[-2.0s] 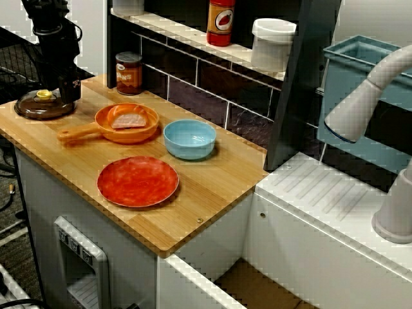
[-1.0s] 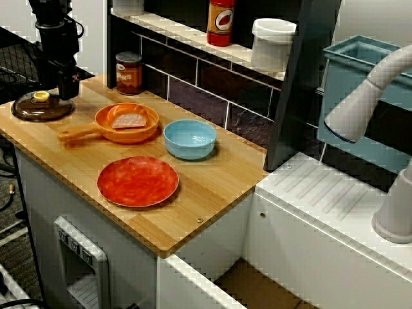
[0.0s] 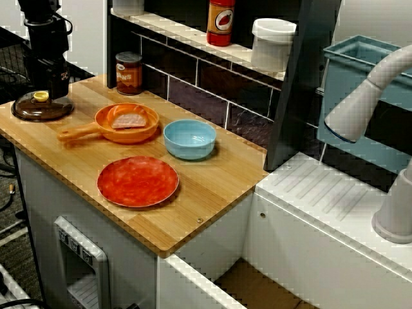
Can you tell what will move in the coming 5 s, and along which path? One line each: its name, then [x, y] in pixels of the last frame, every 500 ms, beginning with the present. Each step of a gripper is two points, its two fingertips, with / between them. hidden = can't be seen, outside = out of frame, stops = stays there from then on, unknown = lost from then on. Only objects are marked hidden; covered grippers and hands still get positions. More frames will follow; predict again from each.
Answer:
dark glass lid with yellow knob: [42, 106] [42, 106] [42, 106] [42, 106] [42, 108] [44, 90] [51, 81] [65, 85] [77, 85] [101, 97] [115, 113]
black robot gripper: [39, 86]/[58, 98] [36, 89]/[55, 100] [35, 91]/[53, 102] [35, 95]/[51, 105] [37, 97]/[47, 104] [37, 79]/[47, 85] [43, 70]/[53, 76] [57, 75]/[67, 82] [69, 76]/[80, 83] [93, 86]/[104, 94] [107, 102]/[118, 109]

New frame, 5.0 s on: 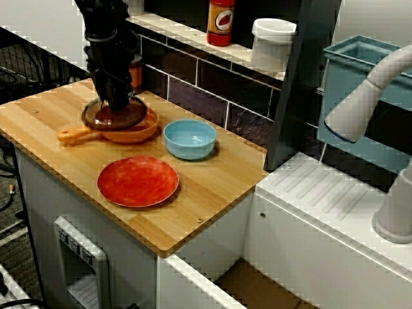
dark glass lid with yellow knob: [115, 113] [119, 112] [125, 112] stops
black robot gripper: [107, 102]/[118, 109] [111, 100]/[123, 107] [116, 100]/[133, 109] [105, 87]/[128, 100] [94, 77]/[117, 88] [81, 80]/[103, 91] [77, 81]/[98, 91] [73, 69]/[94, 78] [71, 66]/[91, 76] [81, 69]/[100, 81] [90, 71]/[110, 85]

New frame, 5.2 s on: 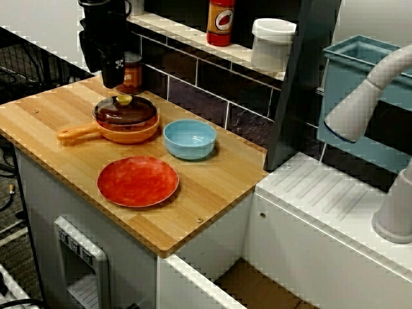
dark glass lid with yellow knob: [125, 111] [125, 111] [125, 111] [125, 111] [125, 111] [125, 111] [125, 111] [122, 107] [119, 104] stops
light blue bowl: [190, 139] [190, 139] [190, 139] [190, 139] [190, 139] [190, 139] [190, 139] [190, 139] [190, 139] [185, 138] [175, 127]
black robot gripper: [94, 71]/[113, 87] [110, 73]/[131, 88] [135, 65]/[158, 79] [146, 74]/[169, 87] [151, 85]/[173, 98] [155, 96]/[176, 110] [159, 108]/[180, 122] [161, 116]/[180, 130] [163, 124]/[181, 138] [163, 128]/[175, 138] [157, 119]/[164, 126]

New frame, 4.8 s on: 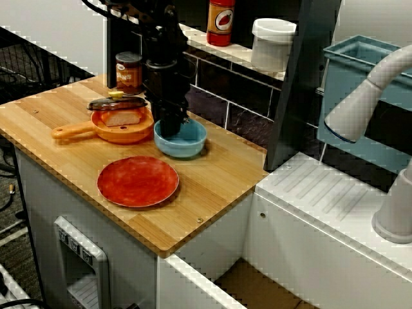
light blue bowl: [180, 136] [168, 113] [160, 103] [157, 109] [155, 115] [153, 120] [156, 120] [157, 118] [158, 115] [179, 123] [195, 129]
black robot gripper: [162, 128]/[169, 136] [150, 105]/[158, 112] [142, 95]/[150, 102] [139, 99]/[146, 107] [136, 104]/[143, 111] [134, 108]/[141, 115] [136, 108]/[143, 115] [137, 106]/[144, 114] [136, 104]/[144, 111] [156, 112]/[164, 120] [171, 119]/[180, 126]

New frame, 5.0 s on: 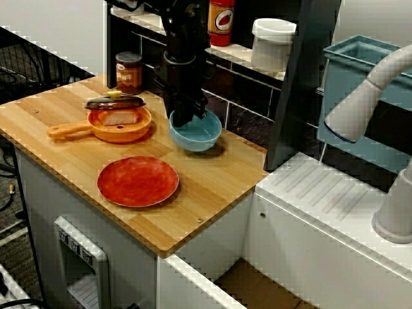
light blue bowl: [195, 129] [191, 129] [184, 137] stops
black robot gripper: [171, 119]/[180, 126] [167, 119]/[176, 126] [161, 113]/[178, 124] [145, 99]/[163, 110] [128, 84]/[149, 96] [112, 69]/[134, 82] [100, 64]/[122, 75] [91, 63]/[113, 73] [89, 60]/[110, 70] [87, 51]/[108, 60] [86, 60]/[107, 69]

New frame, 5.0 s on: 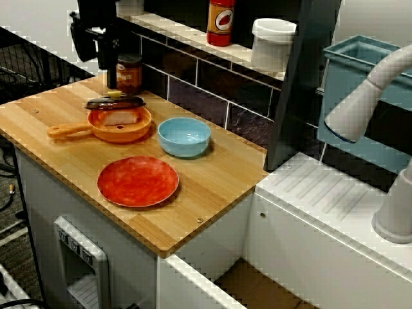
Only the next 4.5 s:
black robot gripper: [86, 60]/[107, 69] [91, 70]/[113, 79] [95, 80]/[117, 89] [100, 87]/[121, 96] [101, 91]/[121, 99] [96, 87]/[119, 94] [96, 83]/[118, 90] stops

